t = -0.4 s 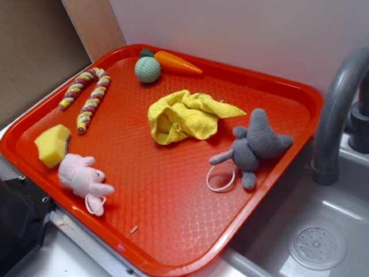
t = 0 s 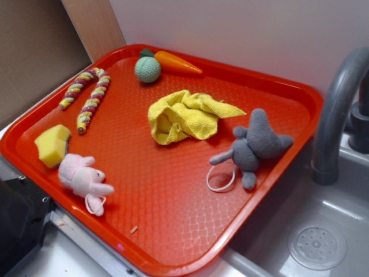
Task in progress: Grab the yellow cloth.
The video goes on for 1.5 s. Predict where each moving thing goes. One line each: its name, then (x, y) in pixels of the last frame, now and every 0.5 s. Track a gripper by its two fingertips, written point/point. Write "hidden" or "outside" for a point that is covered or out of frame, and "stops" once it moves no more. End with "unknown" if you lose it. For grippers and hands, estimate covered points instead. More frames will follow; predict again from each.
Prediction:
yellow cloth: (188, 117) (188, 117) (188, 117) (179, 115)
robot's right gripper: outside (46, 14)/(76, 24) (159, 85)/(173, 109) (174, 106)/(185, 125)

